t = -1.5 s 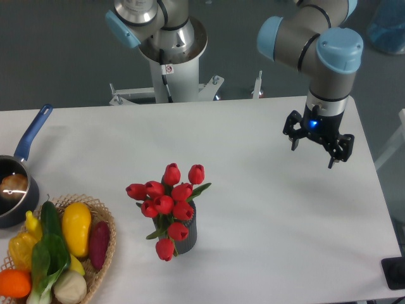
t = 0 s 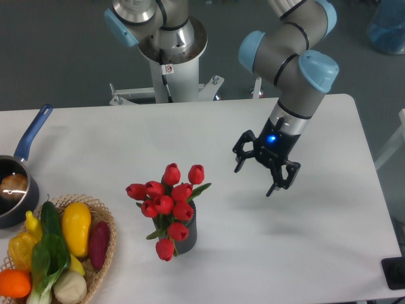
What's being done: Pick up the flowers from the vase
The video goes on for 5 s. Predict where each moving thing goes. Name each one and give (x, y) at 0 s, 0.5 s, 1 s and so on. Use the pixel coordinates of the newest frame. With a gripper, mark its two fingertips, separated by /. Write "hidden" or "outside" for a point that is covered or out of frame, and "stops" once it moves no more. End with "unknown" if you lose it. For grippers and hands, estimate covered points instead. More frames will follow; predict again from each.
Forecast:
red tulip bouquet: (168, 208) (168, 208) (168, 208) (168, 208) (164, 208) (163, 206) (163, 198) (167, 178) (171, 148) (191, 122) (253, 126)
gripper: (269, 194)/(239, 172) (240, 201)/(211, 176) (209, 207)/(181, 178) (189, 215)/(162, 183) (175, 208)/(171, 203) (173, 205)/(171, 203) (172, 197)/(170, 195) (181, 179)/(179, 177) (184, 153)/(182, 151) (187, 125)/(184, 122) (266, 130)/(262, 129)

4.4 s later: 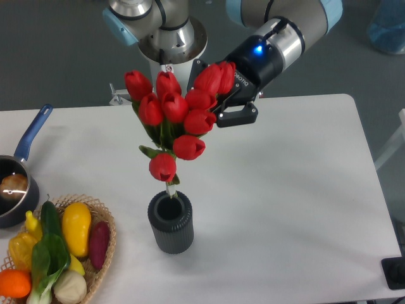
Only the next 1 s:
red tulip bouquet: (176, 122) (244, 120) (285, 149)
gripper: (183, 128)/(181, 125) (247, 124)/(243, 121) (298, 146)/(296, 145)

